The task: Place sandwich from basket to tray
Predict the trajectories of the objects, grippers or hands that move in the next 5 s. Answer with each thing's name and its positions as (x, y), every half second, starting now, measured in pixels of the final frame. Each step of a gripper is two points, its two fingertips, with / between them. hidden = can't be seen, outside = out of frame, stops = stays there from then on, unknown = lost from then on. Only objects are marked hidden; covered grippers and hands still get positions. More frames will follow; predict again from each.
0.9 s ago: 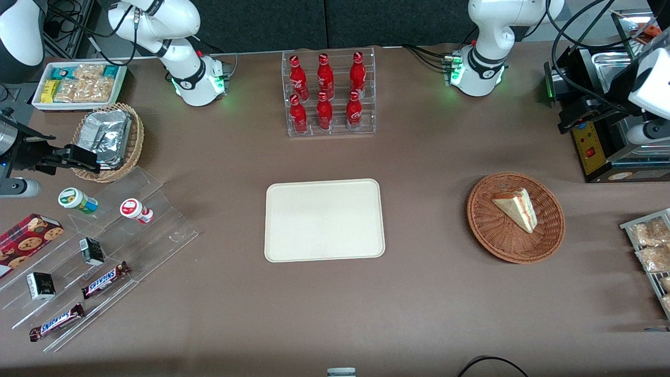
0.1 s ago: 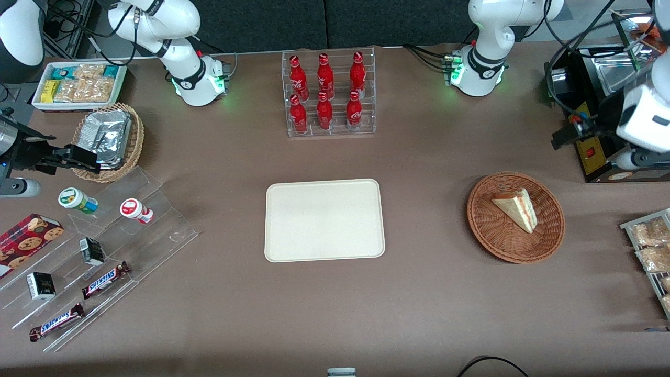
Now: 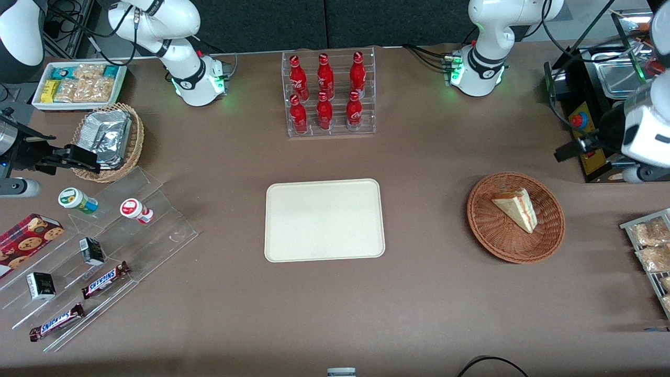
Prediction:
triangular sandwich: (517, 209) (517, 209) (517, 209) (517, 209) (517, 209) (517, 209) (518, 213) (523, 206) (503, 197) (427, 201) (366, 207)
gripper: (559, 159)/(595, 144) (549, 190)/(576, 172) (528, 198)/(549, 181) (520, 203)/(537, 186) (518, 209)/(535, 192) (508, 210)/(525, 193) (509, 207)/(518, 199) (518, 196)/(522, 193) (501, 183)/(506, 180) (424, 182)/(430, 180) (359, 188)/(364, 187)

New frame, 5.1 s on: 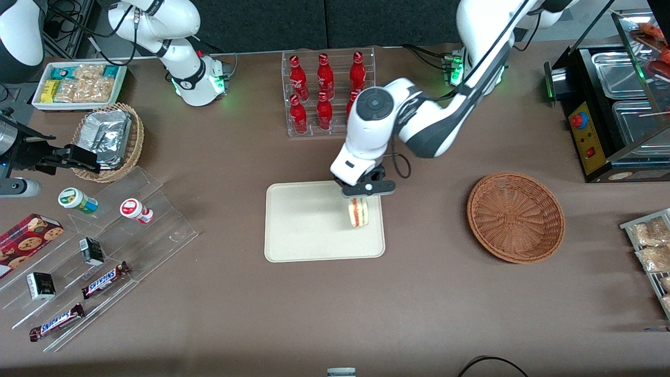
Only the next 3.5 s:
triangular sandwich: (358, 207) (344, 217) stops
gripper: (354, 189)/(359, 189) (340, 204)/(345, 203) (339, 205)/(344, 205) (332, 206)/(349, 205) (336, 203)/(367, 196) (396, 183)/(430, 166) (459, 170)/(496, 154) (541, 130)/(583, 119)

